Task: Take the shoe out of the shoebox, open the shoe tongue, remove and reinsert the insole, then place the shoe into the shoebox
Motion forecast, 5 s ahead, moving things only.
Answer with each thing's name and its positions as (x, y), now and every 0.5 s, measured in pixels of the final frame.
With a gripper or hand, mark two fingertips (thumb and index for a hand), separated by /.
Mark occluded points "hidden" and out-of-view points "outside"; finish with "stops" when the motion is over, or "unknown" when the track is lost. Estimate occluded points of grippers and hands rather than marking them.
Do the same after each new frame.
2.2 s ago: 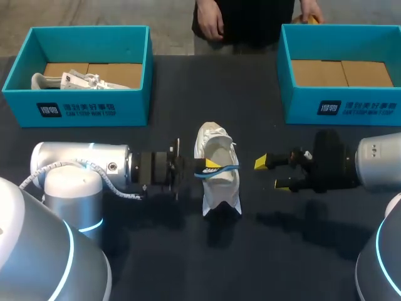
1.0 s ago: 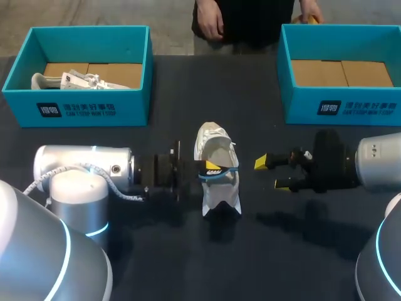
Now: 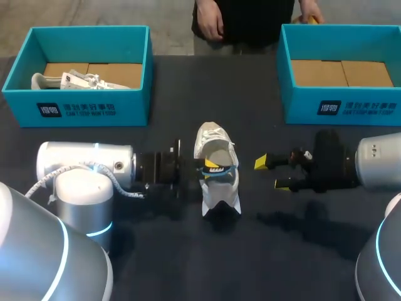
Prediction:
robot's left gripper: (217, 169)/(217, 171) (218, 161)/(218, 175) (217, 163)/(217, 176) (214, 172)/(214, 174) (214, 169)/(214, 171) (215, 161)/(214, 174) (213, 171)/(213, 173) (211, 171)/(211, 172) (214, 161)/(213, 173) (213, 169)/(213, 177) (212, 174)/(212, 175)

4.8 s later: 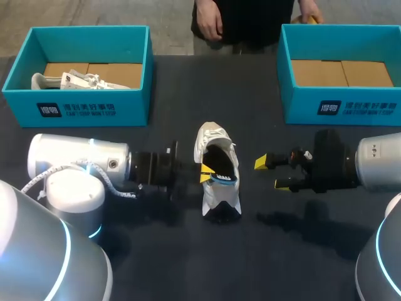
yellow tape roll: (306, 26) (306, 26) (306, 26) (306, 26) (306, 26) (306, 26) (306, 26) (306, 26) (307, 26) (310, 22) (320, 5)
robot's left gripper: (214, 174)/(213, 175) (214, 169)/(213, 170) (217, 165)/(216, 177) (216, 172)/(216, 173) (214, 169)/(213, 170) (217, 165)/(215, 177) (219, 174)/(219, 176) (215, 172)/(215, 173) (216, 162)/(213, 177) (211, 164)/(210, 171) (204, 163)/(204, 164)

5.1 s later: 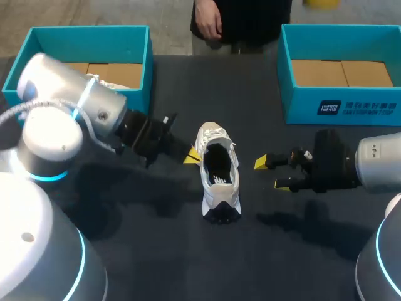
hand on the left: (221, 32)/(219, 38) (237, 18)/(236, 26) (207, 16)/(206, 23) (212, 21)/(210, 28) (216, 26)/(214, 32) (225, 27)/(223, 33) (227, 25)/(225, 31) (227, 25)/(224, 31) (226, 27)/(224, 32) (226, 29)/(223, 34) (231, 28)/(228, 34)
robot's left gripper: (200, 161)/(200, 161) (194, 154)/(194, 155) (196, 151)/(196, 151) (195, 154)/(195, 155) (205, 152)/(204, 152) (208, 153)/(207, 153) (214, 164)/(213, 164) (214, 175)/(214, 175) (214, 186)/(213, 186) (218, 187)/(218, 187) (217, 190)/(216, 190)
robot's right gripper: (256, 166)/(274, 183) (256, 166)/(274, 183) (258, 165)/(276, 182) (275, 165)/(296, 181) (298, 157)/(318, 175) (319, 151)/(339, 170) (324, 147)/(344, 166) stops

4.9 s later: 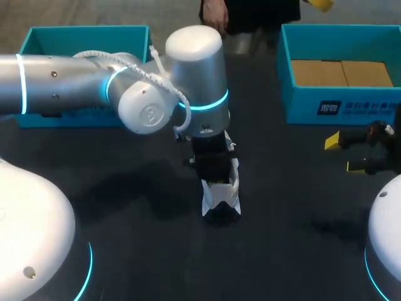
yellow tape roll: (321, 2) (341, 4) (365, 14) hidden hidden hidden hidden hidden (373, 10) (369, 8) (368, 8)
hand on the left: (227, 28)/(224, 34) (247, 26)/(243, 33) (265, 29)/(260, 37) (292, 26)/(287, 35) (327, 19)/(321, 28) (332, 17)/(327, 26) (330, 16)/(325, 25) (296, 13)/(291, 20) (263, 9)/(258, 16) (255, 9)/(251, 16) (254, 9)/(250, 16)
hand on the right: outside (328, 4)/(341, 1) (351, 13)/(366, 8) outside outside outside outside outside (373, 3)/(383, 13) (370, 2)/(380, 10) (369, 2)/(379, 9)
robot's left gripper: (217, 186)/(216, 186) (219, 194)/(218, 194) (219, 185)/(218, 185) (219, 165)/(215, 165) (226, 163)/(207, 166) (235, 158)/(202, 163) (236, 145)/(203, 150) (236, 126)/(203, 132) (225, 126)/(207, 129) (218, 135)/(207, 137) (218, 151)/(208, 152)

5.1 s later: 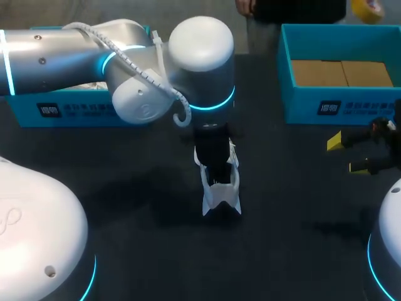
yellow tape roll: (368, 8) (369, 9) (354, 22) (304, 13) (269, 0) hidden hidden hidden hidden hidden hidden
hand on the left: (254, 9)/(250, 16) (257, 10)/(253, 17) (242, 11)/(238, 18) (190, 4)/(185, 12) (165, 6)/(160, 13) outside outside outside outside outside outside
hand on the right: (369, 2)/(379, 9) (370, 4)/(380, 11) (357, 20)/(367, 22) (317, 11)/(327, 21) outside outside outside outside outside outside outside
robot's left gripper: (219, 154)/(208, 155) (221, 151)/(211, 152) (222, 157)/(212, 158) (219, 147)/(209, 151) (214, 142)/(202, 153) (229, 143)/(205, 170) (204, 144)/(177, 169) (206, 145)/(179, 170) (200, 164)/(189, 195) (219, 175)/(213, 206) (222, 185)/(220, 216)

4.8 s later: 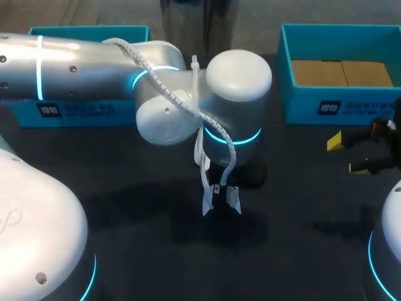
white sneaker: (218, 172) (218, 172) (220, 170) (224, 161) (219, 145) (212, 127) (210, 119) (198, 110) (166, 88) (121, 65) (76, 46)
hand on the left: outside outside outside (182, 2)/(179, 5) outside (273, 30)/(268, 39) (305, 21)/(300, 29) outside outside outside outside
robot's left gripper: (222, 182)/(219, 213) (220, 190)/(219, 221) (222, 201)/(223, 215) (225, 207)/(225, 213) (224, 189)/(225, 195) (210, 165)/(210, 171) (209, 157)/(209, 163) (201, 154)/(201, 160) (156, 124)/(155, 129) (108, 101)/(106, 105) (57, 77)/(55, 80)

